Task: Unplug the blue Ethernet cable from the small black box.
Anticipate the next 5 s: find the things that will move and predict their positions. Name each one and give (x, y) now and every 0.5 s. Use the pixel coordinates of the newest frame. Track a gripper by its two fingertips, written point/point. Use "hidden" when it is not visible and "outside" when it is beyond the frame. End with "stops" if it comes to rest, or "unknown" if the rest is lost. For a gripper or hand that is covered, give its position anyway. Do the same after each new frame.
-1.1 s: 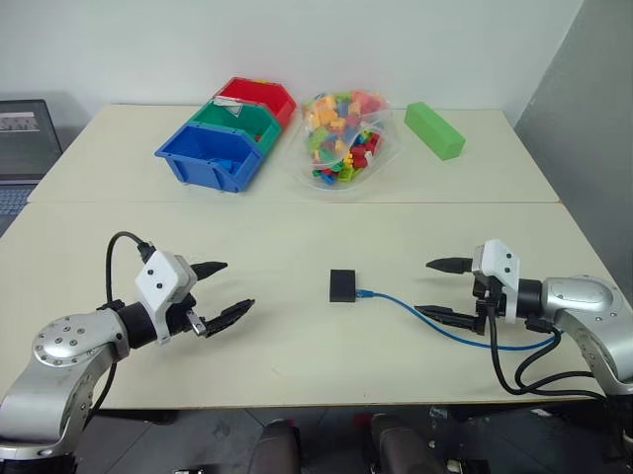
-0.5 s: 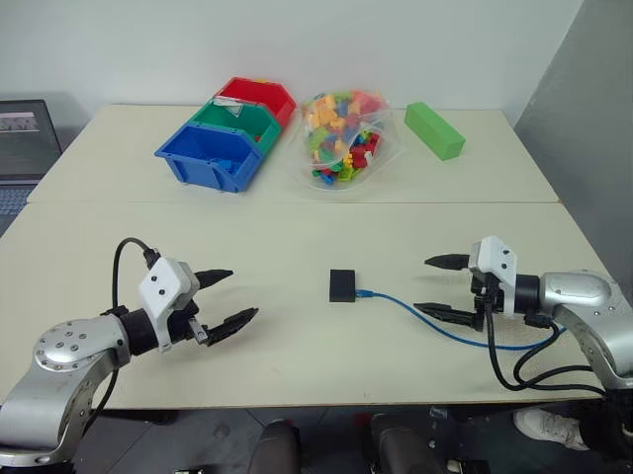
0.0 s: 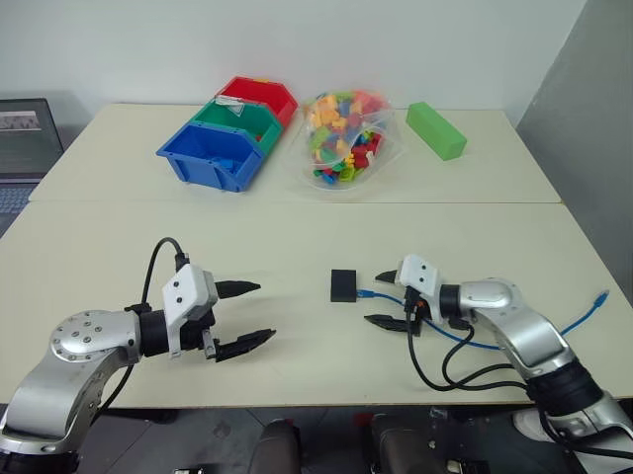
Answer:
small black box: (342, 285) (342, 283) (341, 279) (308, 261) (299, 264) (297, 263) (297, 268) (297, 279) stops
blue Ethernet cable: (484, 345) (482, 344) (481, 344) (458, 317) (451, 316) (450, 315) (450, 319) (448, 324) (448, 325) (448, 327) (446, 330)
left gripper: (261, 286)/(276, 331) (261, 285)/(277, 324) (258, 279)/(276, 310) (286, 259)/(296, 275) (301, 255)/(305, 263) (299, 254)/(304, 261) (301, 259)/(304, 267) (301, 268)/(304, 278) stops
right gripper: (375, 277)/(364, 317) (368, 283)/(361, 307) (363, 286)/(360, 293) (335, 262)/(335, 270) (326, 262)/(328, 271) (325, 262)/(327, 278) (329, 267)/(329, 295) (330, 278)/(324, 304) (319, 279)/(313, 298) (317, 281)/(313, 293) (318, 281)/(315, 291)

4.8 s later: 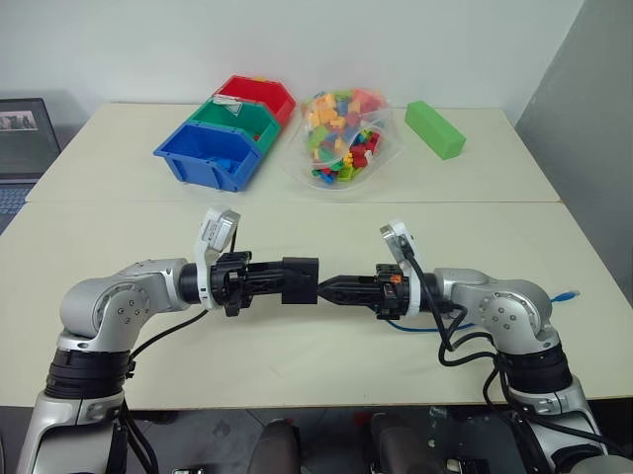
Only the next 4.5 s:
small black box: (300, 280) (301, 280) (301, 279) (302, 278) (300, 277) (297, 277) (293, 277) (277, 262) (251, 243) (234, 233)
blue Ethernet cable: (446, 329) (445, 331) (446, 329) (447, 327) (454, 320) (463, 311) (471, 301) stops
left gripper: (304, 270)/(308, 278) (304, 270)/(308, 278) (304, 268)/(308, 277) (305, 266)/(308, 275) (303, 266)/(307, 275) (300, 266)/(304, 275) (297, 266)/(301, 275) (277, 252)/(287, 260) (245, 233)/(263, 241) (221, 223)/(252, 233)
right gripper: (318, 284)/(315, 291) (318, 276)/(315, 289) (319, 279)/(317, 291) (320, 283)/(318, 293) (341, 269)/(339, 277) (374, 245)/(371, 252) (407, 221)/(403, 226) (397, 219)/(390, 232) (374, 227)/(362, 252) (360, 231)/(345, 264)

